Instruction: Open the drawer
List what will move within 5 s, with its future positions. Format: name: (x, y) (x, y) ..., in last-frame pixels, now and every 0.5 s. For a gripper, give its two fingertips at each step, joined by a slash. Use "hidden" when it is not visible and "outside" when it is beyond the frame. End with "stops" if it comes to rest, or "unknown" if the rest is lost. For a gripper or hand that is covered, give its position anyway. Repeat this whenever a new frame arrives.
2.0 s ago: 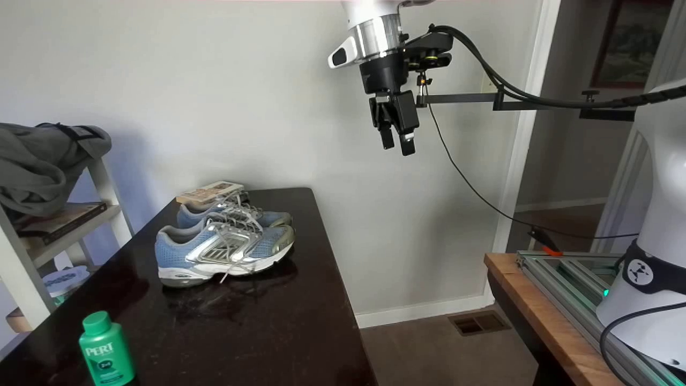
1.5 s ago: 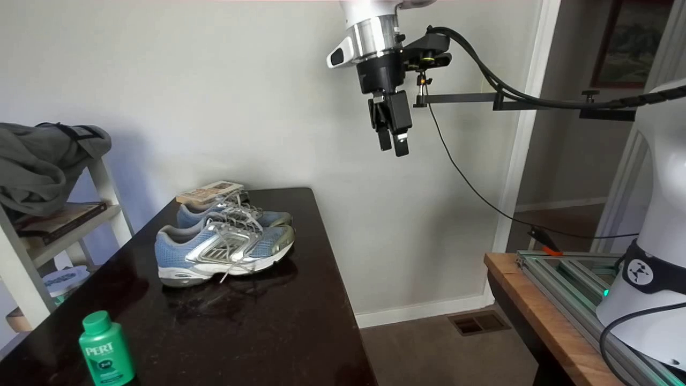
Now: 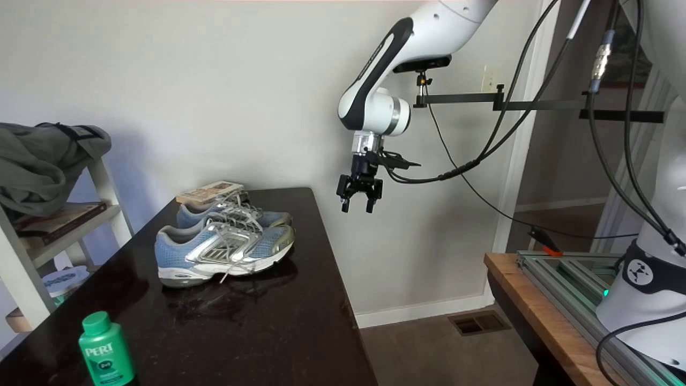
gripper: (369, 212)/(346, 211) (368, 218)/(345, 219) (365, 218)/(342, 218) (370, 217)/(348, 216) (364, 223)/(343, 220) (356, 228)/(335, 226) (351, 229)/(330, 225) (343, 221)/(322, 213) (346, 232)/(326, 224) (344, 236)/(323, 228) (339, 237)/(319, 228)

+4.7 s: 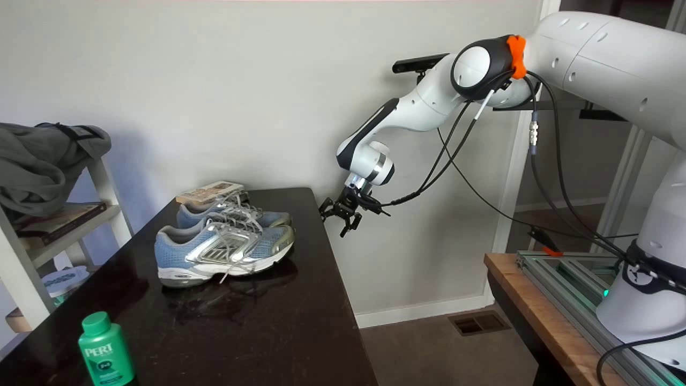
gripper: (341, 236)/(321, 227) (338, 239)/(318, 229) (336, 240)/(317, 230) (336, 242)/(317, 232) (337, 245)/(317, 236) (331, 242)/(316, 235) (321, 237)/(316, 235) (320, 236)/(318, 235) (323, 234)/(321, 234) (326, 233)/(324, 233) (335, 233)/(333, 232)

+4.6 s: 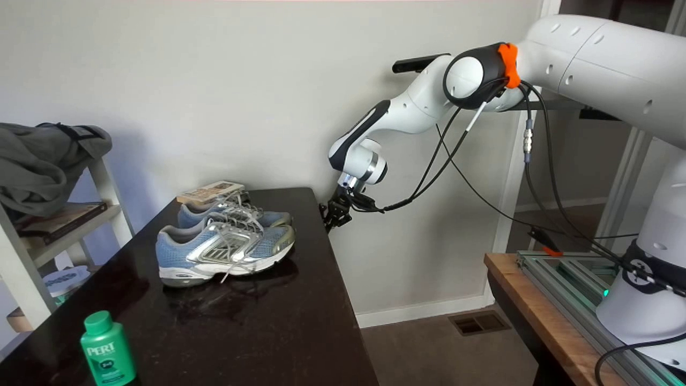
dark wooden drawer: hidden (363, 303) (370, 304) (378, 305) stops
gripper: (327, 233)/(324, 233) (340, 231)/(338, 231) (357, 229)/(355, 229) (360, 229)/(358, 229) (364, 229)/(362, 229) (364, 229)/(361, 229) (363, 230)/(361, 229) (363, 230)/(360, 230) (364, 231)/(360, 230) (373, 232)/(359, 230) (376, 229)/(359, 228)

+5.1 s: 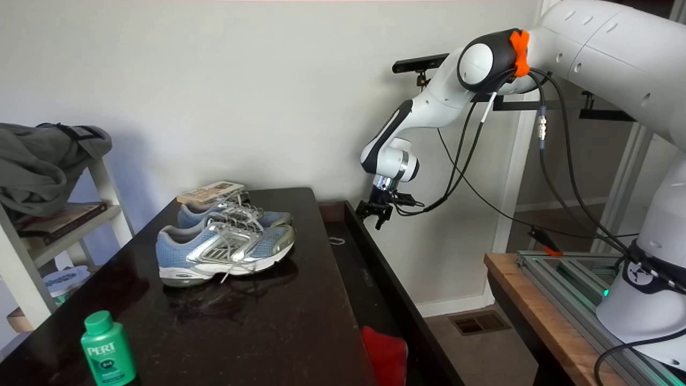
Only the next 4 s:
gripper: (377, 229)/(360, 228) (383, 232)/(363, 226) (383, 229)/(364, 220) (385, 225)/(367, 218) (383, 227)/(367, 226) (380, 218)/(368, 220) (379, 205)/(376, 211) (379, 183)/(385, 193) (379, 178)/(387, 189)

